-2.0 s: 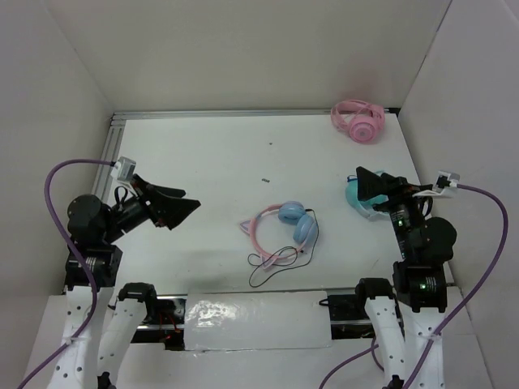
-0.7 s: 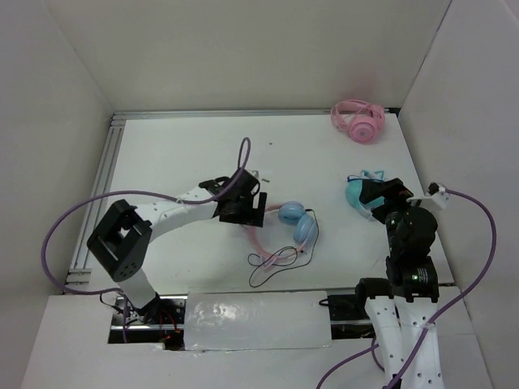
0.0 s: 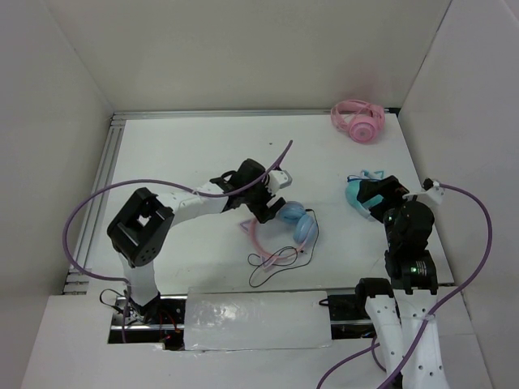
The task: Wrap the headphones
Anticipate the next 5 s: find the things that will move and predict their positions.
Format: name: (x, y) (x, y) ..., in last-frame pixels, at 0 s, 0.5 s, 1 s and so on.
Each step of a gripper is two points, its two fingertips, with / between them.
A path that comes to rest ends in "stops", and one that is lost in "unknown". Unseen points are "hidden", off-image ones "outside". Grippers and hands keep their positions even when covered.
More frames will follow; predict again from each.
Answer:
pink and blue cat-ear headphones with black cable: (282, 233) (282, 233) (282, 233) (282, 225) (281, 205) (253, 194) (226, 176) (222, 146) (213, 120) (200, 99) (198, 101)
robot's left gripper: (261, 198)/(273, 217) (247, 206)/(262, 224) (266, 194)/(276, 211) (277, 205)/(278, 209) (271, 201)/(272, 203) (217, 199)/(220, 197) (193, 197)/(195, 195) (192, 152)/(194, 151) (181, 123)/(183, 122) (170, 110)/(173, 109) (172, 115)/(175, 114)
robot's right gripper: (363, 181)/(384, 198) (363, 182)/(384, 199) (363, 182)/(384, 199) (364, 183)/(385, 200) (355, 185)/(378, 198) (324, 198)/(346, 194) (275, 210)/(297, 197) (251, 183)/(271, 166) (230, 171)/(248, 153) (231, 207)/(247, 186) (211, 200)/(230, 183)

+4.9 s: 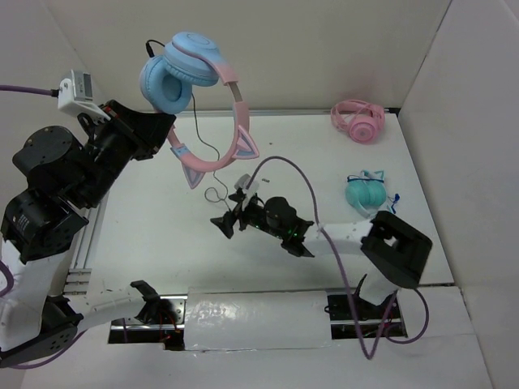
pink and blue cat-ear headphones with black cable: (198, 100) (199, 102) (199, 104) (199, 107) (210, 111) (222, 119) (215, 150) (209, 177) (221, 187) (228, 192) (230, 184)
robot's left gripper: (170, 114)/(173, 113) (172, 115)/(175, 114) (170, 117)/(172, 116) (172, 118)/(174, 118) (172, 119)/(175, 118) (202, 137)/(205, 136) (183, 169)/(185, 167) (177, 199)/(179, 197) (192, 200)/(195, 199) (197, 194)/(199, 194) (208, 181)/(210, 182)
robot's right gripper: (211, 218)/(228, 196) (205, 193)/(223, 178) (204, 245)/(216, 217) (202, 233)/(219, 212) (216, 220)/(216, 220) (221, 267)/(221, 267) (235, 242)/(235, 242) (280, 182)/(280, 182) (293, 166)/(293, 166) (273, 177)/(273, 177) (240, 189)/(243, 184)

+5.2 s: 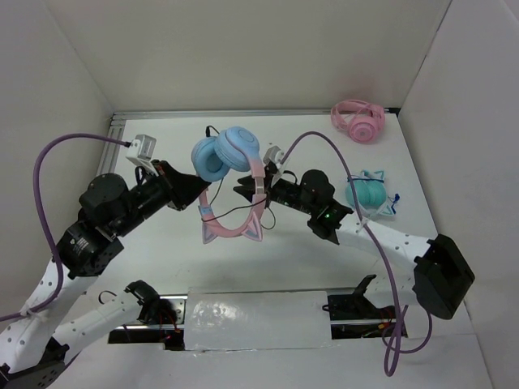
pink and blue cat-ear headphones with black cable: (230, 179) (223, 157) (222, 130) (213, 116) (217, 117) (226, 145) (232, 171) (214, 141) (201, 128) (199, 133) (196, 133)
robot's left gripper: (208, 178)/(210, 179) (207, 160)/(208, 160) (203, 140)/(204, 139) (187, 131)/(189, 129) (195, 138)/(197, 135) (201, 164)/(203, 162) (204, 189)/(206, 187) (191, 164)/(193, 162) (185, 153)/(186, 150) (188, 168)/(189, 166) (183, 161)/(184, 158)
robot's right gripper: (233, 187)/(237, 180) (215, 204)/(219, 198) (208, 236)/(208, 236) (223, 244)/(223, 244) (208, 254)/(208, 254) (206, 227)/(206, 227) (230, 181)/(230, 181) (251, 254)/(251, 254) (212, 266)/(212, 266) (206, 263)/(206, 263) (257, 274)/(257, 274)

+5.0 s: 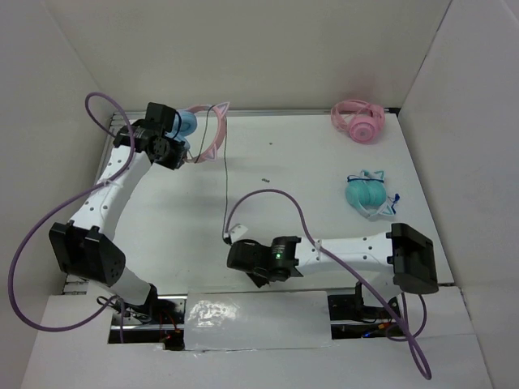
pink and blue cat-ear headphones with black cable: (197, 133) (180, 133) (177, 121) (188, 122) (199, 127) (200, 130) (200, 137) (200, 138) (200, 127) (207, 140) (215, 153)
robot's left gripper: (183, 161)/(184, 158) (161, 159)/(162, 156) (165, 147)/(166, 145) (177, 148)/(178, 146) (186, 153)/(187, 150) (185, 153)/(186, 151) (183, 160)/(185, 157) (182, 162)/(184, 160) (185, 154)/(186, 152) (190, 169)/(191, 166) (193, 178)/(194, 175)
robot's right gripper: (257, 274)/(257, 274) (272, 287)/(272, 287) (256, 254)/(257, 254) (251, 244)/(251, 244) (236, 212)/(261, 199) (234, 174)/(257, 159) (241, 158)/(252, 151) (233, 158)/(236, 156) (209, 199)/(209, 199) (200, 229)/(200, 229) (208, 240)/(208, 240)

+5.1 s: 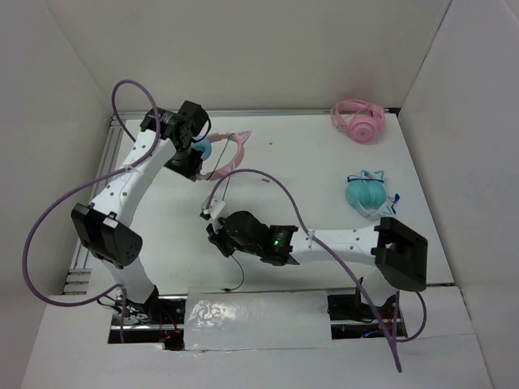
pink and blue cat-ear headphones with black cable: (216, 155) (235, 166) (245, 169) (238, 174) (246, 176) (252, 182) (251, 182) (247, 182) (247, 173) (248, 168) (248, 168)
robot's left gripper: (194, 178)/(195, 176) (210, 181)/(212, 180) (216, 181)/(218, 180) (210, 193)/(212, 191) (218, 191)/(220, 190) (220, 190)/(223, 189) (220, 189)/(223, 188) (218, 189)/(220, 188) (219, 180)/(221, 179) stops
robot's right gripper: (209, 240)/(209, 240) (230, 188)/(230, 188) (251, 181)/(251, 181) (234, 186)/(234, 186) (252, 172)/(252, 172) (281, 153)/(284, 151) (303, 158)/(304, 158) (295, 174)/(298, 173) (274, 186)/(276, 184) (279, 192)/(287, 186) (279, 192)/(296, 177)

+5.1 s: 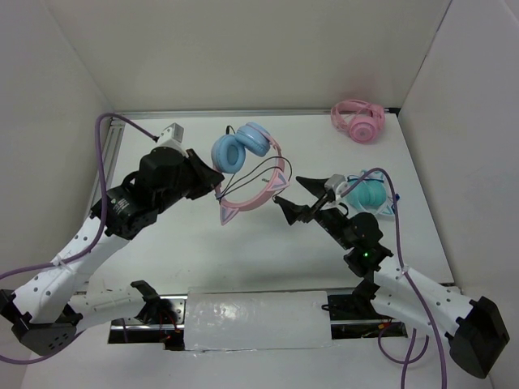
pink and blue cat-ear headphones with black cable: (247, 169) (246, 169) (244, 170) (244, 170) (243, 169) (248, 173) (254, 180) (257, 186) (267, 182) (271, 180) (275, 185)
robot's left gripper: (220, 177)/(222, 176) (219, 178)/(221, 177) (218, 179)/(220, 178) (218, 179)/(220, 178) (214, 187)/(216, 186) (222, 196)/(223, 194) (229, 201)/(231, 199) (234, 209)/(235, 207) (245, 204)/(247, 202) (247, 202)/(248, 200) (250, 210)/(256, 201)
robot's right gripper: (276, 195)/(295, 177) (271, 201)/(291, 179) (268, 196)/(277, 186) (265, 202)/(266, 201) (239, 224)/(239, 223) (239, 222)/(240, 221) (248, 228)/(248, 228) (251, 235)/(252, 234) (258, 225)/(258, 225) (258, 223)/(259, 224) (258, 231)/(266, 231)

